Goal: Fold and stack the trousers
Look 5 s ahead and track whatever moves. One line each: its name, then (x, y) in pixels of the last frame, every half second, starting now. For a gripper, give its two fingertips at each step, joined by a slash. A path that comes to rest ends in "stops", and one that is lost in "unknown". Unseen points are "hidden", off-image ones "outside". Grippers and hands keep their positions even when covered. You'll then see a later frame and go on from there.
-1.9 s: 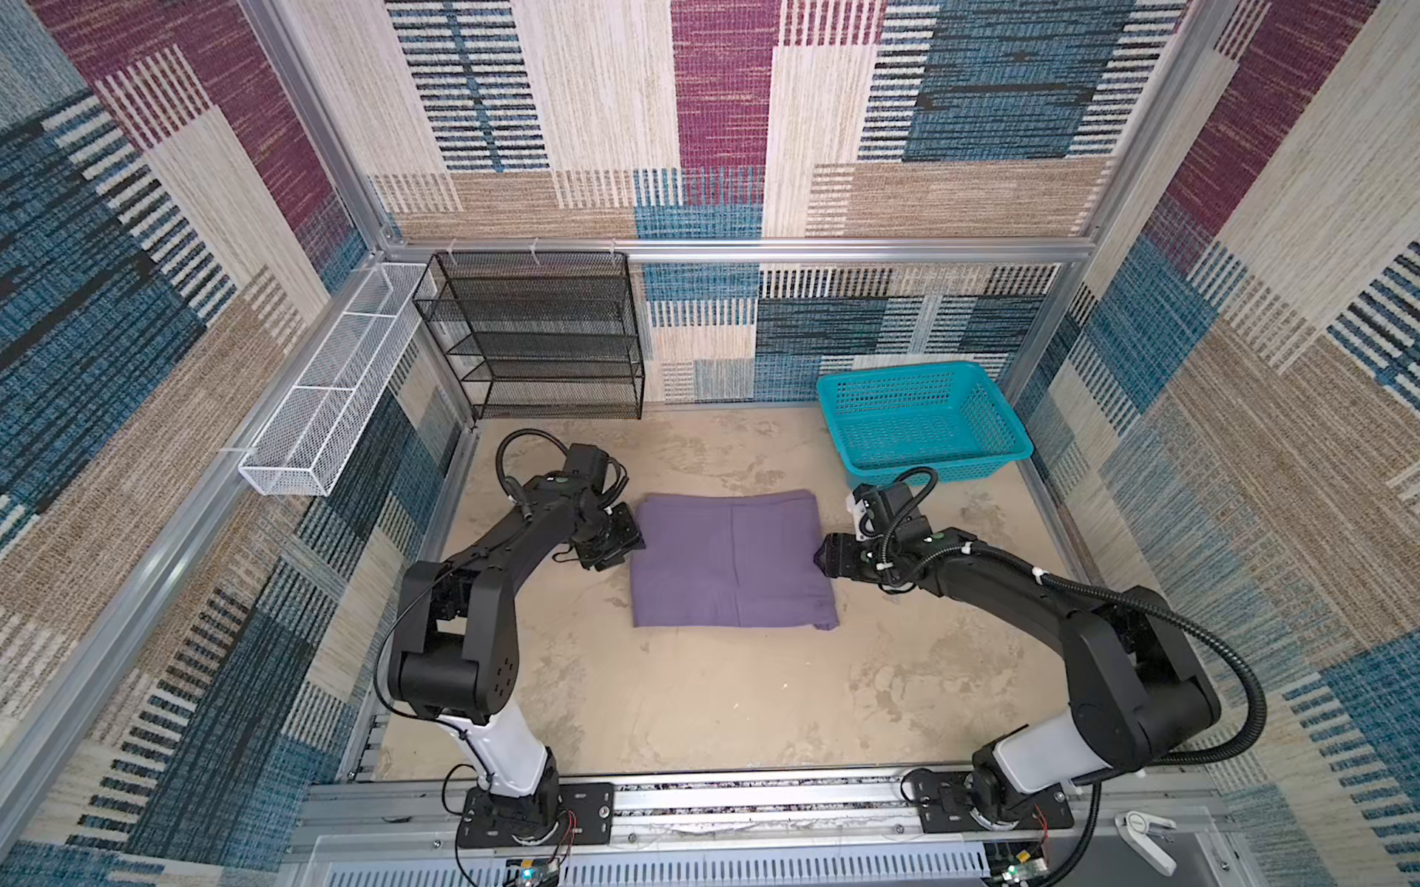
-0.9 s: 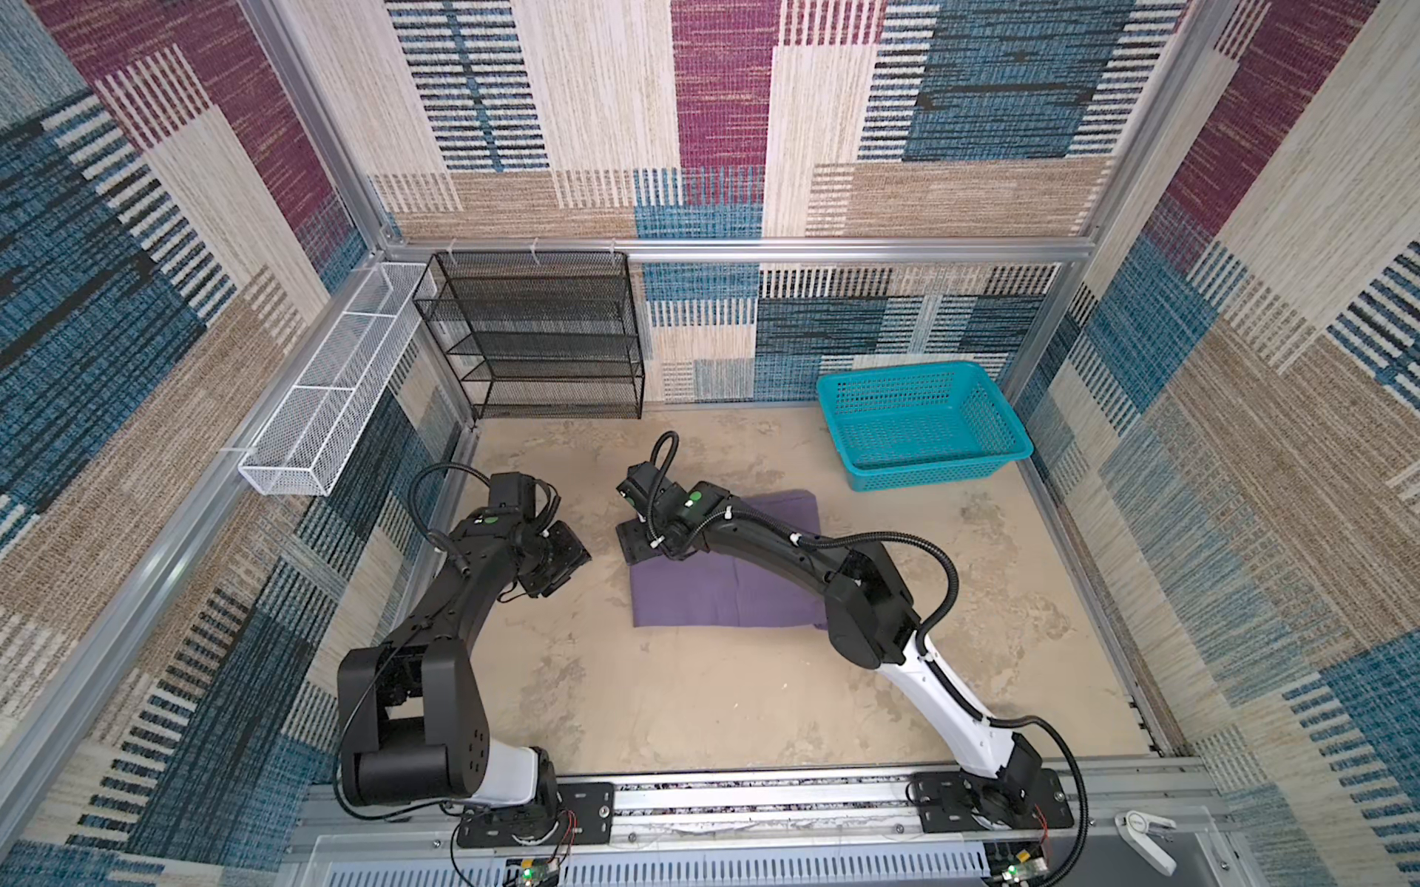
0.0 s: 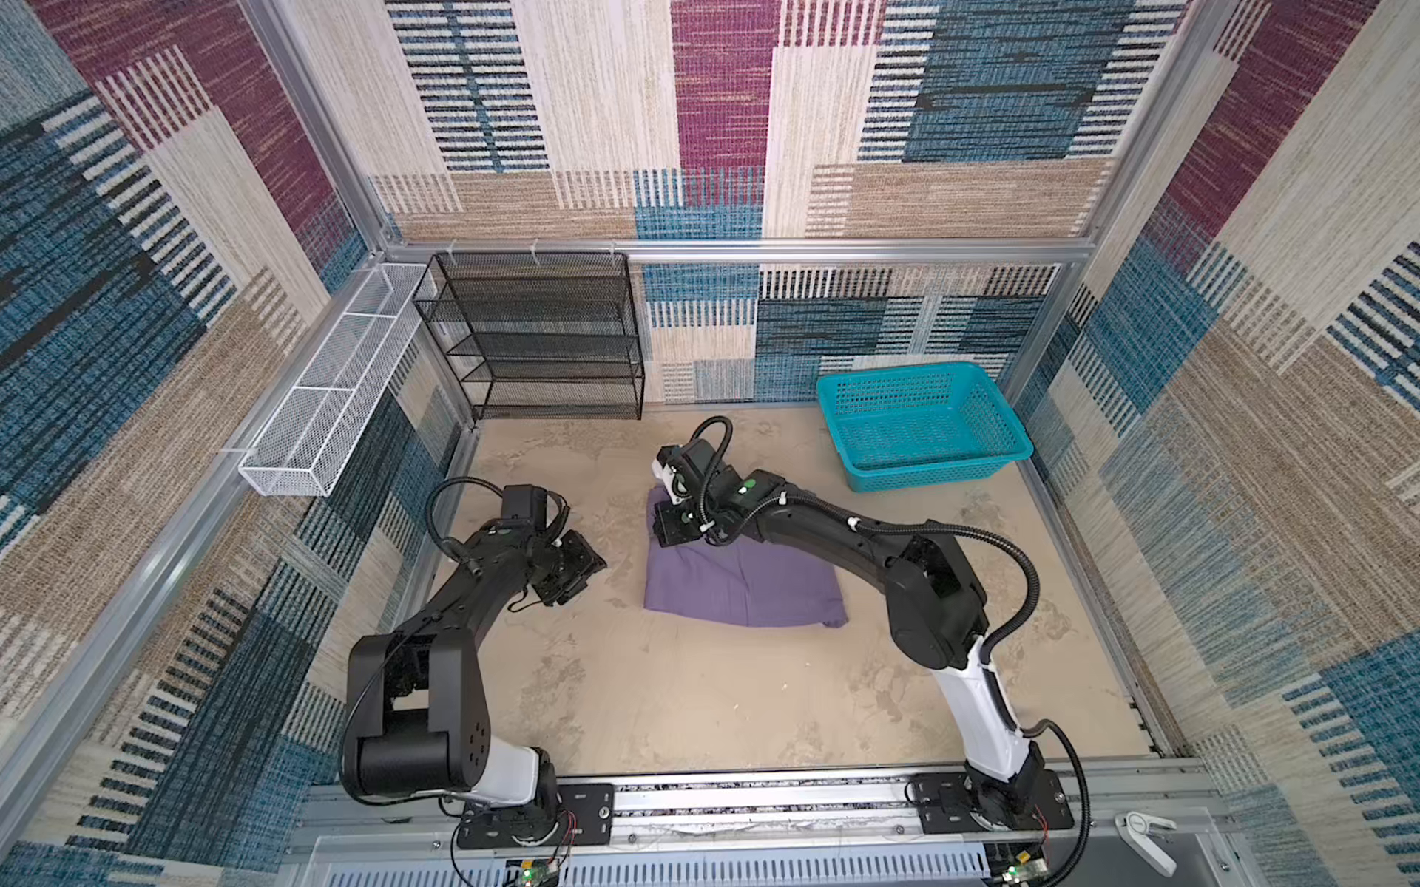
purple trousers: (739, 559) (730, 559) (745, 549) (774, 541) (797, 537) (798, 539) (770, 551) (741, 563) (730, 572) (723, 567) (719, 564)
robot's left gripper: (587, 583)/(605, 563) (622, 563)/(643, 544) (640, 567)/(658, 551) (638, 561)/(656, 547) (635, 563)/(653, 549) (630, 565)/(649, 551) (630, 551)/(650, 538) (621, 548)/(642, 534) (613, 557)/(635, 542) (613, 565)/(636, 550) (616, 588)/(635, 574)
robot's right gripper: (654, 530)/(656, 529) (670, 510)/(672, 510) (756, 465)/(758, 465) (869, 455)/(871, 456) (950, 435)/(952, 437) (910, 453)/(912, 454) (806, 473)/(808, 474) (696, 523)/(698, 523) (660, 547)/(661, 547) (639, 538)/(640, 538) (640, 528)/(641, 528)

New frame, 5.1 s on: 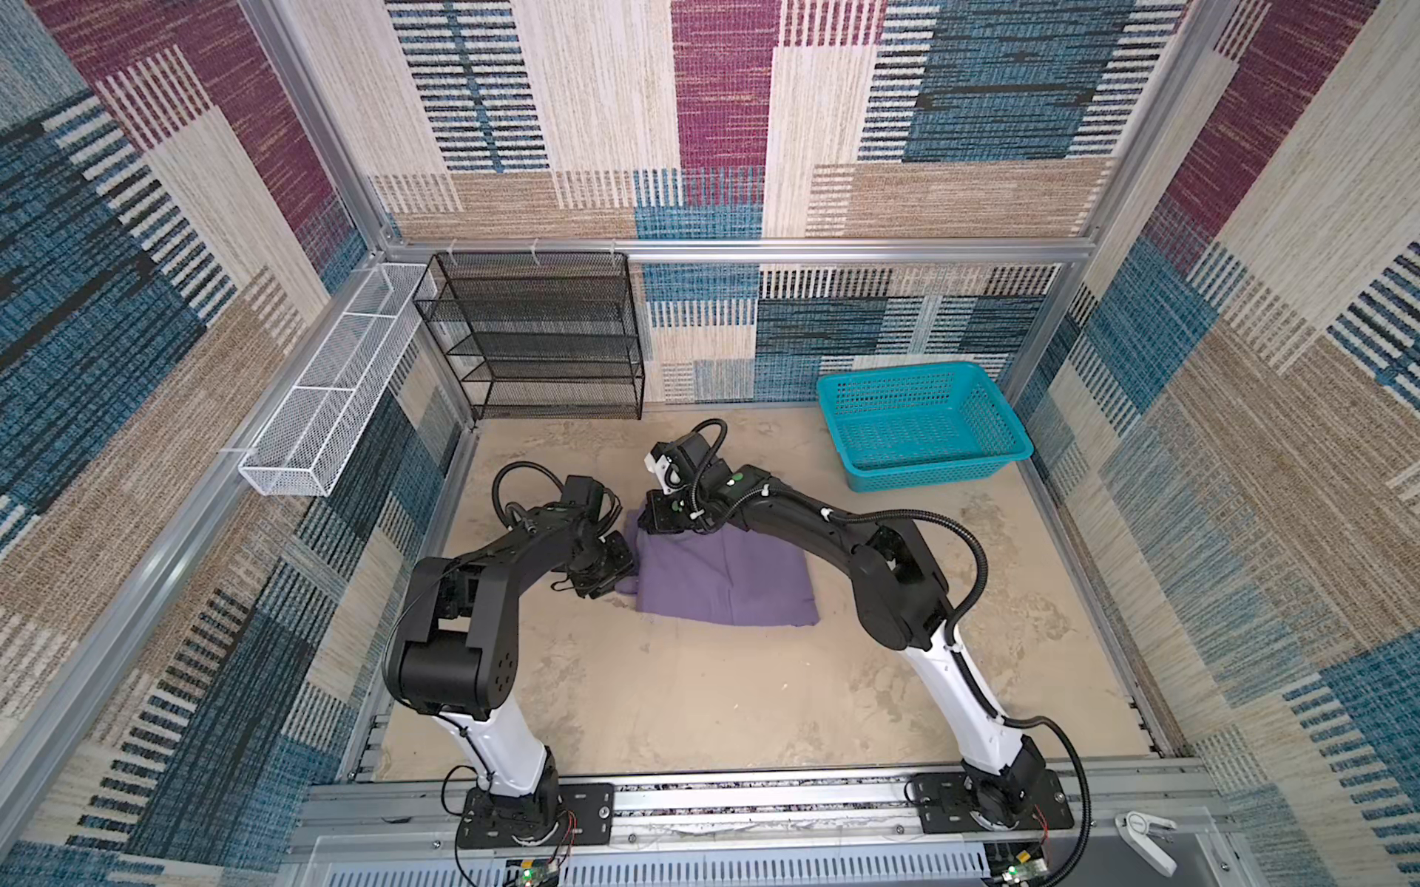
robot's left gripper: (616, 589)/(635, 575) (604, 587)/(624, 573) (596, 579)/(617, 565) (601, 593)/(621, 581) (603, 604)/(622, 592) (603, 581)/(622, 569) (623, 556)/(634, 549) (642, 566)/(650, 561) (639, 565)/(647, 560) (637, 541)/(646, 535) (633, 615)/(641, 610)
robot's right gripper: (639, 522)/(641, 522) (636, 517)/(657, 515) (664, 506)/(688, 494) (661, 513)/(662, 513) (673, 486)/(675, 485) (662, 497)/(671, 493) (681, 471)/(692, 467) (729, 505)/(745, 501) (755, 486)/(772, 484) (744, 515)/(757, 511) (765, 591)/(769, 590)

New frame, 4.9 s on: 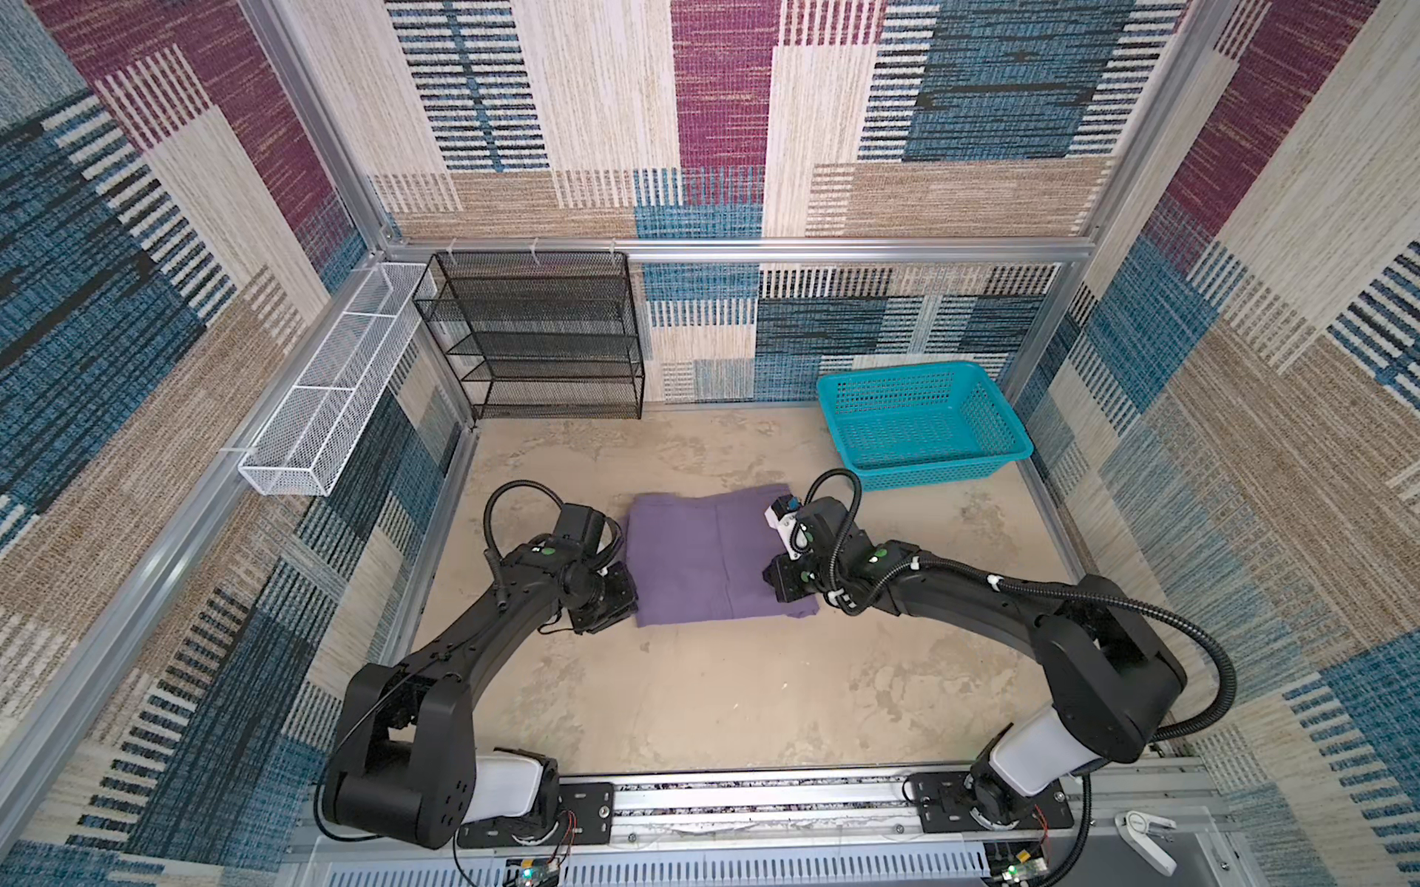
purple trousers: (714, 554) (714, 554) (714, 554) (714, 554) (714, 554) (714, 554) (714, 554) (714, 554) (714, 554) (714, 552) (666, 526)
robot's left gripper: (630, 613)/(638, 608) (652, 599)/(664, 592) (668, 616)/(673, 613) (668, 617)/(672, 614) (663, 615)/(667, 612) (685, 554)/(689, 552) (684, 578)/(684, 578) (637, 491)/(653, 485) (605, 543)/(637, 531) (615, 561)/(635, 553) (586, 528)/(588, 526)
robot's right gripper: (763, 577)/(766, 576) (766, 613)/(767, 613) (754, 563)/(758, 562) (703, 581)/(705, 581) (706, 567)/(708, 567) (698, 543)/(699, 543) (708, 560)/(709, 560) (770, 469)/(782, 466) (805, 513)/(853, 509) stops

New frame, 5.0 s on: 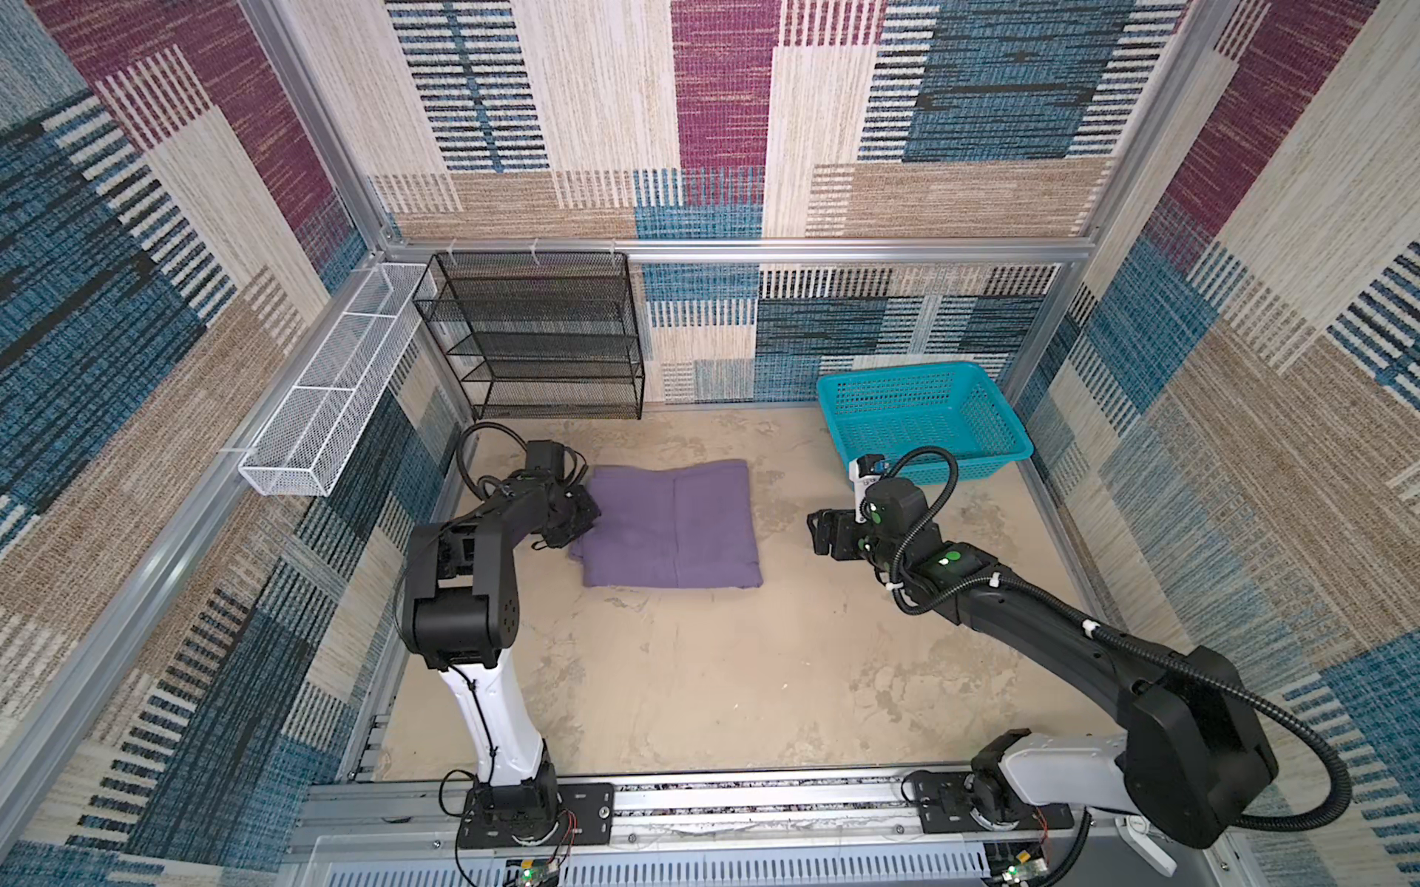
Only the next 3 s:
purple trousers: (666, 526) (581, 490) stops
robot's left gripper: (586, 528)/(589, 526) (506, 478)/(508, 476) (484, 494)/(529, 469) (543, 519)/(595, 494) (501, 561)/(558, 531) (516, 565)/(572, 550) (505, 562)/(560, 547)
robot's right gripper: (810, 519)/(856, 518) (810, 523)/(856, 524) (810, 516)/(861, 518) (819, 499)/(871, 500) (907, 510)/(974, 514) (937, 544)/(999, 560) (931, 512)/(990, 523)

